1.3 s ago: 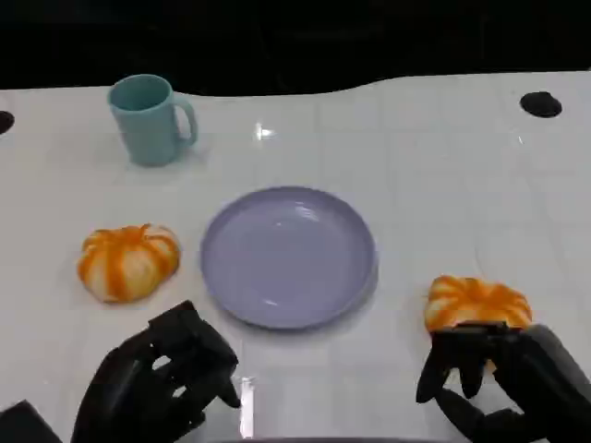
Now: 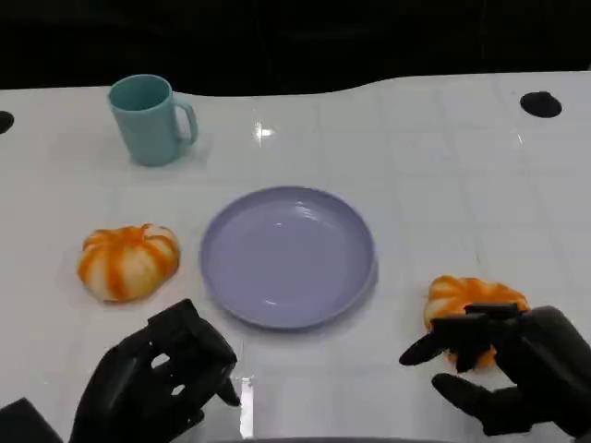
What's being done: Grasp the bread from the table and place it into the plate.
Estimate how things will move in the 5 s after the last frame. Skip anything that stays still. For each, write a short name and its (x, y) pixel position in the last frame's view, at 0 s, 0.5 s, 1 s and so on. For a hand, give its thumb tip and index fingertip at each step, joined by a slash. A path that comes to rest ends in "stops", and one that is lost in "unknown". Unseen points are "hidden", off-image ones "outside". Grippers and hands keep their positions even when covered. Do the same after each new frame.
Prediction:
round orange-striped bread: (478, 321) (478, 321) (478, 321) (477, 321) (470, 310) (453, 291) (405, 268) (357, 245) (321, 232) (271, 234) (264, 279)
left robot hand: (201, 415)/(239, 405) (199, 415)/(235, 404) (201, 414)/(237, 404) (202, 413)/(238, 404) (205, 413)/(241, 403) (207, 413)/(243, 402) (210, 413)/(246, 402) (213, 413)/(248, 402) (216, 414)/(251, 403) (218, 416)/(253, 404) (217, 422)/(253, 411)
right robot hand: (434, 379)/(402, 361) (472, 379)/(423, 309) (486, 382)/(435, 284) (482, 379)/(438, 284) (467, 357)/(435, 284) (440, 326)/(420, 274) (393, 302)/(371, 252) (347, 278)/(323, 229) (312, 263)/(286, 216) (283, 266)/(255, 188) (273, 270)/(248, 186)

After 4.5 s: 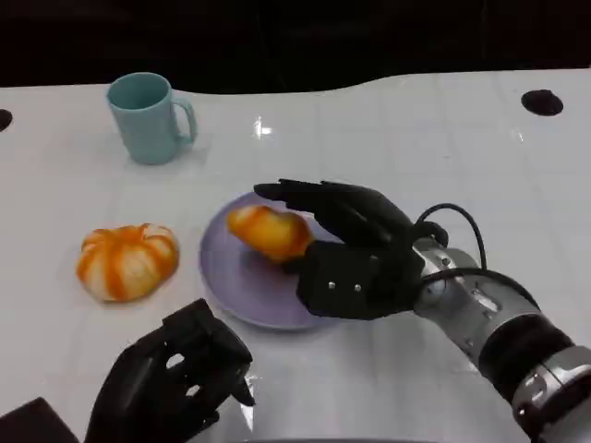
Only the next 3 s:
round orange-striped bread: (271, 234) (264, 279) stops
left robot hand: (218, 416)/(253, 404) (217, 422)/(253, 411) (216, 418)/(252, 406) (217, 415)/(253, 403) (213, 415)/(249, 403) (208, 415)/(244, 403) (205, 414)/(241, 403)
right robot hand: (283, 266)/(255, 188) (273, 270)/(248, 186) (314, 301)/(280, 214) (364, 329)/(332, 293) (392, 348)/(367, 325) (420, 368)/(402, 357) (442, 384)/(430, 383)

